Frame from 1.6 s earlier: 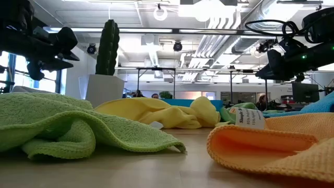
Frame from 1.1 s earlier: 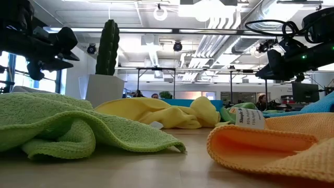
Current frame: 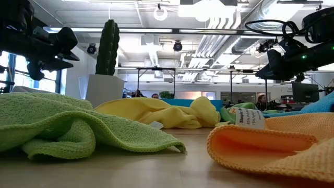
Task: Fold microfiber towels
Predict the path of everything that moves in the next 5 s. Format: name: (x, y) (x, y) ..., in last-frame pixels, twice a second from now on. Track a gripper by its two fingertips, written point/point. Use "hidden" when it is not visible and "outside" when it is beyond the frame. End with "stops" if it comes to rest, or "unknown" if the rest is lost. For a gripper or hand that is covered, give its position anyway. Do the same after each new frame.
robot's right gripper: (255, 76)/(260, 79) (255, 76)/(260, 79) (255, 76)/(260, 79) (255, 76)/(260, 79) (255, 76)/(260, 79) (255, 76)/(260, 79) (257, 77)/(262, 78) (252, 59)/(256, 63) (258, 32)/(260, 39) (258, 20)/(259, 28) (230, 23)/(232, 30)

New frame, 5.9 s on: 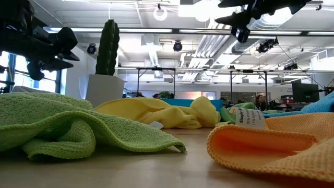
orange towel: (277, 146) (277, 146) (278, 146) (283, 147) (305, 140) (317, 129) (322, 128) stops
blue towel: (296, 115) (296, 115) (296, 115) (296, 115) (292, 117) (305, 118) stops
robot's right gripper: (218, 10)/(215, 23) (298, 25)/(292, 49) outside/(322, 88) (285, 126)/(272, 129) outside outside outside (246, 92)/(251, 90) (231, 102)/(237, 102) (234, 115)/(240, 114) (248, 121)/(253, 118)

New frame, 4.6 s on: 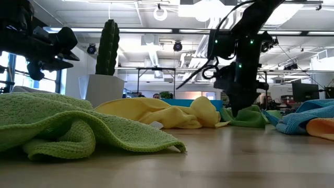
blue towel: (306, 118) (306, 118) (306, 118) (306, 118) (304, 117) (300, 116) (296, 116) (293, 116) (294, 116) (296, 116) (299, 115)
darker green towel: (248, 116) (253, 116) (259, 115) stops
robot's right gripper: (236, 118)/(242, 117) (251, 120)/(256, 117) (254, 115)/(260, 111) (241, 108)/(246, 106) (286, 118)/(288, 116) (292, 128)/(298, 123) (286, 118)/(295, 114) (246, 102)/(254, 103) (247, 115)/(253, 117) (256, 129)/(263, 128) (276, 127)/(282, 124)

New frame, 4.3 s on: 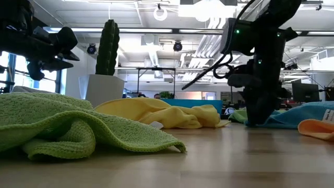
blue towel: (294, 116) (298, 115) (301, 114) stops
robot's left gripper: (73, 63)/(79, 58) (73, 63)/(79, 58) (73, 63)/(79, 58) (73, 63)/(79, 58) (73, 63)/(79, 58) (75, 63)/(80, 57) (80, 63)/(84, 56) (90, 20)/(85, 8) outside outside outside
robot's right gripper: (252, 128)/(259, 128) (269, 128)/(276, 125) (284, 124)/(291, 120) (256, 102)/(263, 101) (203, 63)/(209, 68) (180, 33)/(185, 41) (180, 23)/(185, 33) (180, 24)/(185, 33) (179, 26)/(184, 35) (179, 28)/(184, 37) (180, 30)/(185, 38)

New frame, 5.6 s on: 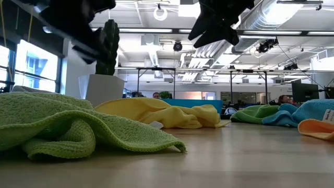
light green towel: (76, 127) (65, 130) (27, 121) (8, 119) (13, 123) stops
grey towel: (44, 107) (44, 107) (39, 109) (35, 111) stops
yellow towel: (156, 114) (156, 114) (156, 114) (156, 114) (156, 114) (156, 114) (156, 114) (156, 114) (156, 114) (156, 114) (172, 104)
robot's left gripper: (108, 64)/(100, 54) (8, 128)/outside outside outside outside (45, 68)/(41, 68) (79, 72)/(80, 69) (88, 69)/(90, 65) (89, 69)/(91, 65) (95, 67)/(97, 65) (124, 53)/(128, 49)
robot's right gripper: (190, 42)/(195, 48) (196, 48)/(200, 54) (197, 50)/(201, 54) (198, 50)/(201, 55) (198, 50)/(202, 55) (196, 61)/(203, 67) (196, 89)/(205, 93) (190, 106)/(200, 110) (196, 113)/(205, 115) (202, 115)/(202, 115) (192, 63)/(192, 63)

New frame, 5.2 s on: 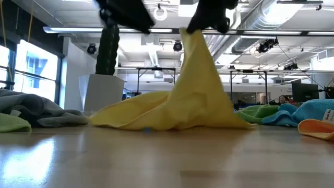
yellow towel: (180, 98) (214, 85) (204, 82) (195, 80) (193, 79) (184, 72) (165, 61) (159, 57) (174, 57) (175, 60) (180, 81)
robot's left gripper: (153, 28)/(156, 21) outside (174, 17)/(177, 9) (130, 71)/(130, 68) (112, 95)/(112, 95) (115, 62)/(115, 62) outside outside (123, 6)/(123, 6) (120, 11)/(120, 11) (88, 55)/(88, 55)
robot's right gripper: (189, 33)/(189, 33) outside outside outside outside outside outside outside outside outside (260, 35)/(260, 35)

